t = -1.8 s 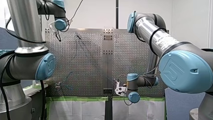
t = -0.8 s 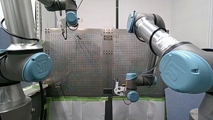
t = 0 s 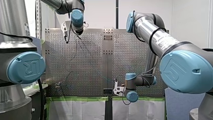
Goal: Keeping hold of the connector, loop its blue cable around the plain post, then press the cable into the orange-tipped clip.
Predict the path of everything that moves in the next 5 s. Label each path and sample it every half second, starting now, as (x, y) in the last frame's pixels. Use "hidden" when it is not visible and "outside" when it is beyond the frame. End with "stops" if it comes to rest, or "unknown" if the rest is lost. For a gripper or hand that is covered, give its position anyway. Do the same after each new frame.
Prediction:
blue cable with connector: (84, 65) (84, 65) (84, 65) (83, 65) (83, 65) (83, 65) (83, 65) (82, 63) (80, 61) (78, 60) (80, 62)
robot's left gripper: (79, 31) (80, 32) (76, 34) (77, 33) (77, 31) (76, 35) (79, 36) (75, 36) (69, 37) (66, 32) (72, 34)

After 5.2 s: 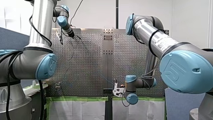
robot's left gripper: (73, 36) (71, 40) (73, 42) (74, 40) (77, 40) (76, 40) (74, 41) (71, 38) (71, 27) (75, 24) (79, 25)

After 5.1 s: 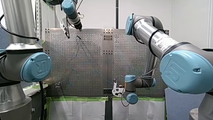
robot's left gripper: (80, 28) (74, 31) (74, 28) (74, 29) (76, 28) (84, 31) (91, 38) (89, 42) (87, 42) (86, 45) (82, 45)

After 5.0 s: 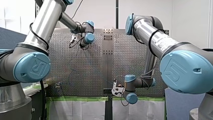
robot's left gripper: (82, 45) (82, 47) (82, 47) (82, 48) (86, 53) (88, 59) (90, 62) (92, 69) (97, 74) (99, 85) (101, 88)

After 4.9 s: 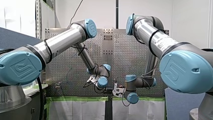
robot's left gripper: (101, 88) (104, 88) (105, 88) (104, 89) (104, 85) (105, 85) (108, 84) (109, 85) (108, 87) (107, 85) (108, 83)
robot's right gripper: (122, 89) (122, 89) (122, 89) (123, 89) (123, 89) (123, 89) (123, 89) (123, 89) (124, 89) (127, 88) (128, 88)

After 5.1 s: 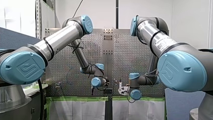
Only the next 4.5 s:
blue cable with connector: (83, 65) (83, 66) (82, 66) (82, 69) (82, 82) (82, 94) (82, 105) (82, 107) (81, 106) (83, 107)
robot's left gripper: (108, 83) (109, 82) (108, 82) (108, 84) (107, 84) (107, 83) (105, 84) (105, 85) (104, 84) (106, 89)
robot's right gripper: (128, 87) (129, 87) (130, 86) (132, 86) stops

